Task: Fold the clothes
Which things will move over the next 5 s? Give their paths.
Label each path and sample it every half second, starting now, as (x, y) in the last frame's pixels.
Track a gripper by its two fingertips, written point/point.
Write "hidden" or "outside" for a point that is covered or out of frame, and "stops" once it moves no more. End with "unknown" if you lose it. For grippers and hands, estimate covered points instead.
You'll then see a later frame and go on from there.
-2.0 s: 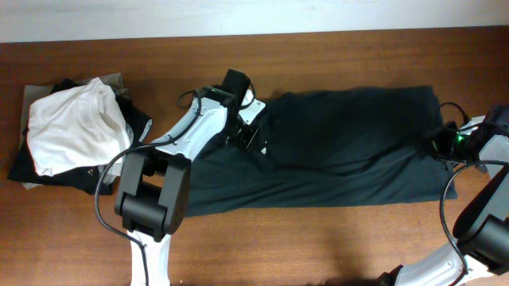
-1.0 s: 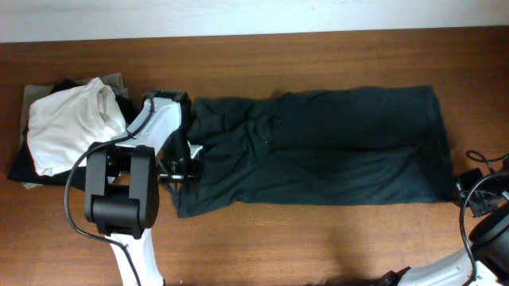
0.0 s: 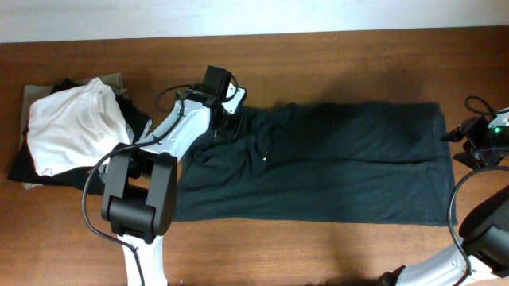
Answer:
dark green shirt: (313, 164) (312, 163) (312, 163) (312, 162) (312, 162) (312, 162) (312, 162) (312, 162) (309, 154) (297, 148) (293, 147)
robot's left gripper: (227, 125)/(242, 130) (237, 110)/(237, 110) (211, 107)/(230, 111) (224, 130)/(230, 132) (221, 118)/(230, 121) (227, 132)/(227, 132) (221, 126)/(233, 129) (226, 133)/(226, 133) (201, 114)/(216, 118) (175, 115)/(175, 115) (237, 110)/(252, 120)
robot's right gripper: (441, 138)/(453, 155) (441, 139)/(453, 157) (442, 136)/(456, 156) (442, 137)/(456, 156) (443, 135)/(457, 154) (443, 135)/(457, 154) (443, 135)/(457, 154) (443, 135)/(457, 154) (446, 145)/(461, 165) (443, 193)/(446, 198) (445, 150)/(457, 167)

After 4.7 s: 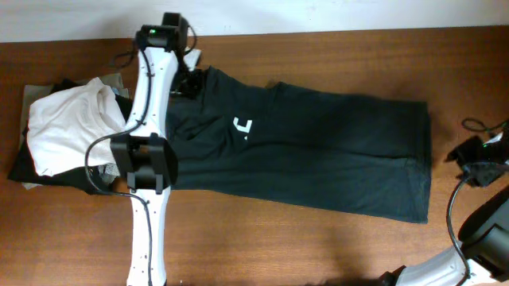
dark green shirt: (293, 146) (293, 148) (294, 149) (294, 149) (294, 149) (292, 162) (290, 167) (289, 168) (291, 167) (290, 165) (287, 164)
robot's left gripper: (187, 97)/(197, 98) (231, 108)/(240, 115) (235, 94)/(235, 94) (224, 89)/(224, 89) (222, 92)/(222, 92) (205, 118)/(205, 118) (178, 155)/(188, 158) (183, 122)/(197, 125) (182, 131)/(182, 131) (181, 126)/(195, 126) (138, 98)/(160, 98)
robot's right gripper: (446, 161)/(457, 176) (445, 150)/(457, 167) (460, 117)/(473, 136) (411, 98)/(427, 112) (422, 111)/(422, 111) (420, 137)/(420, 137) (432, 178)/(446, 186) (411, 158)/(423, 169) (426, 171)/(433, 177) (443, 155)/(448, 161) (454, 129)/(466, 146)

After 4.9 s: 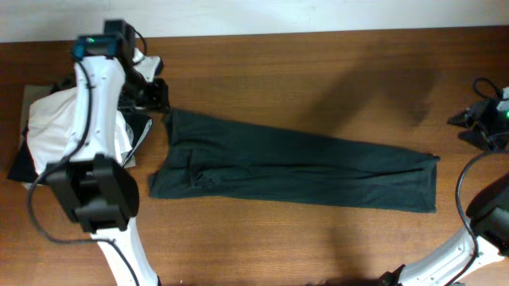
dark green shirt: (285, 164) (295, 161) (304, 158) (306, 155) (289, 157) (285, 158) (280, 158) (276, 159) (274, 160) stops
robot's left gripper: (154, 117)/(172, 116) (134, 123)/(160, 123) (134, 121)/(160, 121) (138, 128)/(163, 127) (118, 129)/(155, 131) (116, 127)/(153, 129) (115, 124)/(153, 126) (115, 123)/(153, 125) (115, 123)/(153, 125) (114, 120)/(152, 122) (115, 121)/(156, 123)
robot's right gripper: (447, 120)/(456, 133) (423, 156)/(445, 178) (419, 171)/(419, 171) (354, 120)/(355, 120) (300, 142)/(322, 144) (320, 171)/(320, 171) (290, 150)/(299, 147) (284, 120)/(306, 116) (285, 165)/(296, 159) (299, 173)/(299, 173) (292, 169)/(299, 165)

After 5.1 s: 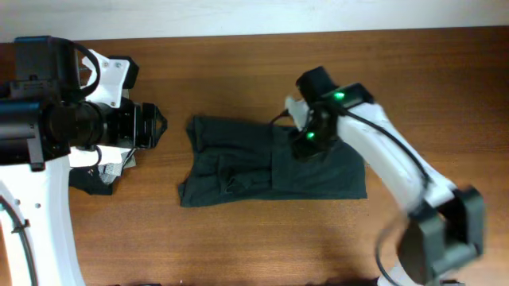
dark green shirt: (272, 163) (272, 163) (264, 175) (282, 179) (295, 182) (291, 183) stops
robot's left gripper: (125, 122)/(164, 124) (183, 164)/(212, 160) (216, 170)/(216, 170) (272, 156)/(273, 156) (291, 170)/(293, 170) (297, 163)/(321, 171) (249, 157)/(255, 159) (304, 220)/(304, 220) (238, 133)/(248, 136) (304, 212)/(304, 212) (243, 146)/(243, 146)
robot's right gripper: (294, 156)/(304, 152) (313, 151)/(343, 148) (326, 150)/(357, 148) (380, 133)/(414, 142) (340, 185)/(344, 187) (329, 188)/(331, 190) (361, 167)/(366, 169) (373, 159)/(383, 164) (336, 164)/(336, 164) (377, 160)/(377, 160) (310, 168)/(325, 169)

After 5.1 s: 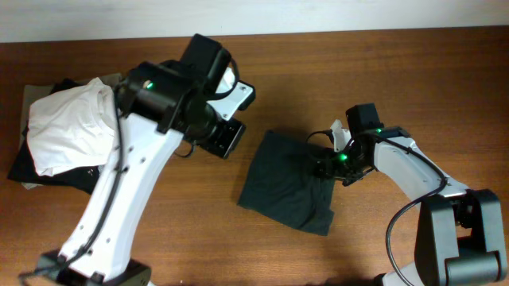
dark green shirt: (289, 183) (293, 185) (298, 186) (303, 187) (304, 187) (304, 187) (296, 168) (291, 163) (291, 167) (290, 166) (273, 154)
robot's left gripper: (232, 144)/(232, 144) (214, 147)/(214, 147) (187, 158)/(196, 163) (196, 158)/(211, 167) (268, 118)/(288, 133) (272, 113)/(280, 115) (291, 129)/(291, 129) (279, 114)/(279, 114) (240, 117)/(251, 114) (257, 149)/(273, 150) (278, 164)/(279, 164)
robot's right gripper: (314, 173)/(324, 174) (340, 183)/(346, 184) (328, 185)/(328, 185) (367, 163)/(383, 171) (353, 163)/(371, 176) (347, 169)/(360, 177) (337, 197)/(346, 202) (309, 190)/(316, 192) (318, 195)/(330, 202) (322, 166)/(322, 166) (323, 174)/(323, 174)

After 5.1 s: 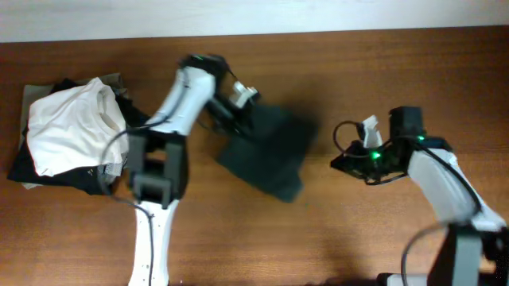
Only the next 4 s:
dark green shirt: (269, 151) (81, 103) (78, 126) stops
robot's left gripper: (258, 142)/(259, 142) (68, 108)/(69, 107) (59, 81)/(106, 81) (122, 138)/(180, 168) (122, 138)/(180, 168) (122, 138)/(180, 168) (121, 137)/(180, 166) (102, 149)/(158, 158) (138, 178)/(182, 185)
robot's right gripper: (332, 165)/(332, 165) (338, 159)/(338, 160) (352, 131)/(357, 130) (352, 170)/(390, 152) (376, 172)/(425, 165) (349, 190)/(388, 184) stops

